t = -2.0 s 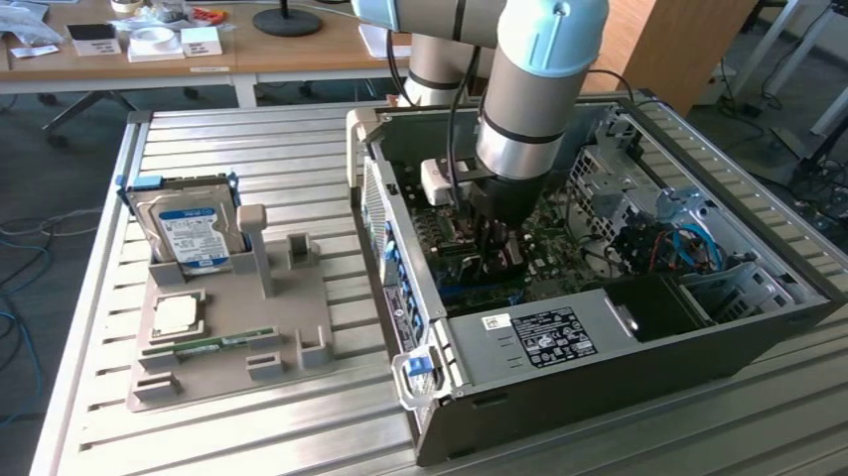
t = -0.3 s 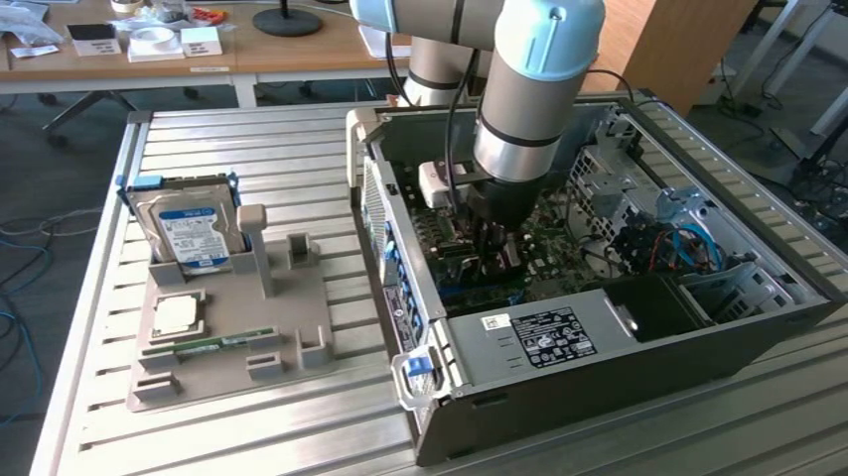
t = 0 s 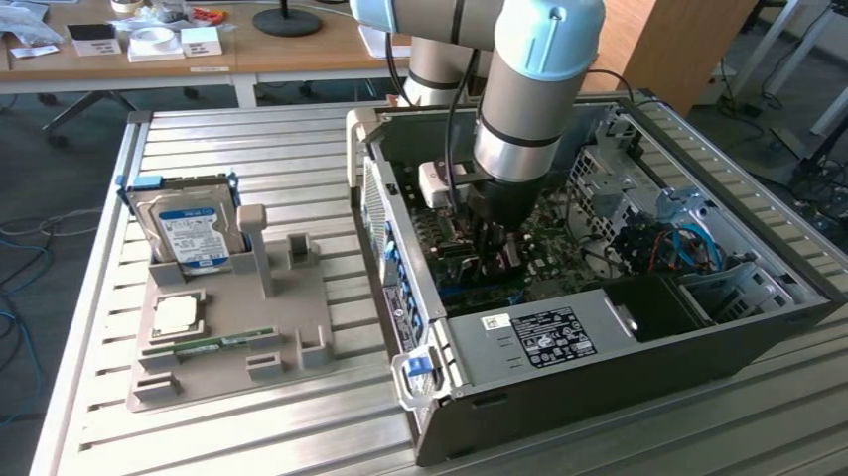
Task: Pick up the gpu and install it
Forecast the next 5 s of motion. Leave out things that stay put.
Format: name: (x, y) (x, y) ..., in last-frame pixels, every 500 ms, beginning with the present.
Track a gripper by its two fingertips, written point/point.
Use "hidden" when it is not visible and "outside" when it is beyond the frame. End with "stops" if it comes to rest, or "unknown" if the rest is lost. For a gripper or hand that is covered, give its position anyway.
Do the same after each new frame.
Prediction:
gripper: (476, 268)/(481, 279) (476, 268)/(481, 279) (476, 268)/(480, 279) (474, 262)/(483, 284) (474, 260)/(484, 286) (474, 258)/(485, 285) (475, 254)/(486, 280) (477, 248)/(488, 275) (479, 240)/(491, 267) (482, 232)/(494, 258) (483, 225)/(496, 252)

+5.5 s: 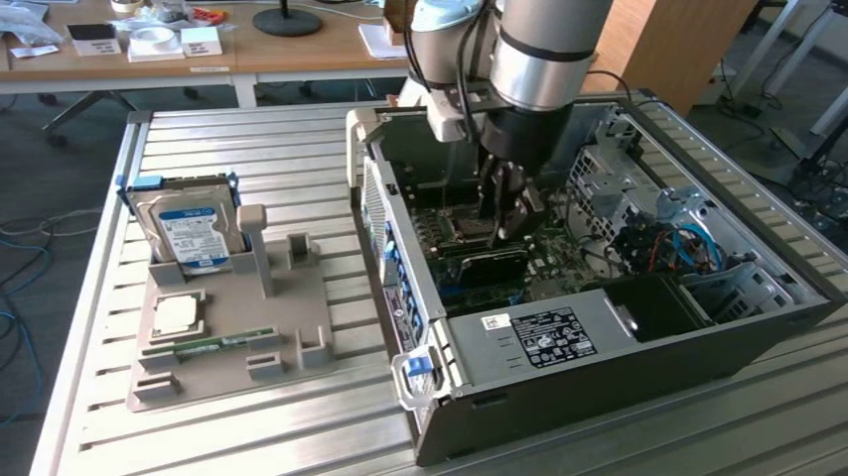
gripper: (486, 218)/(498, 245) (488, 210)/(501, 237) (489, 204)/(503, 231) (490, 203)/(503, 230) (490, 203)/(503, 230) (490, 203)/(503, 230) (491, 206)/(502, 228) (494, 214)/(498, 221) stops

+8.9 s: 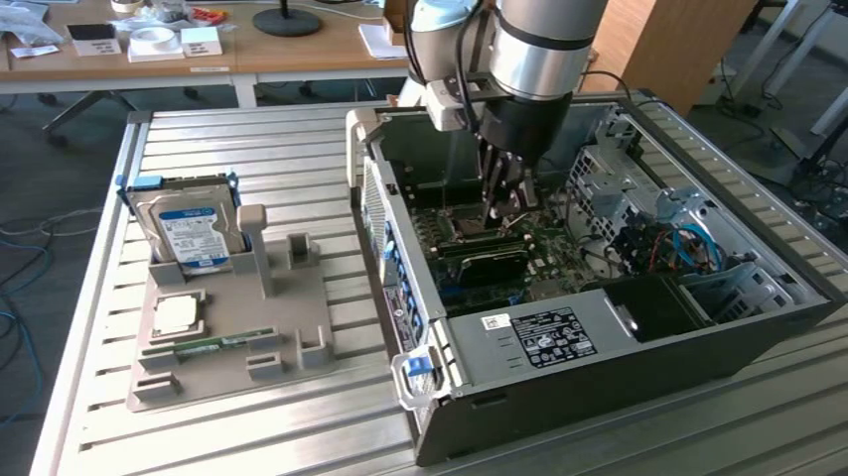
gripper: (490, 225)/(490, 226) (488, 227)/(488, 227) (486, 232)/(486, 232) (485, 234)/(485, 234) (485, 235)/(485, 236) (484, 239)/(484, 239) (486, 239)/(486, 240) (485, 244)/(485, 244) stops

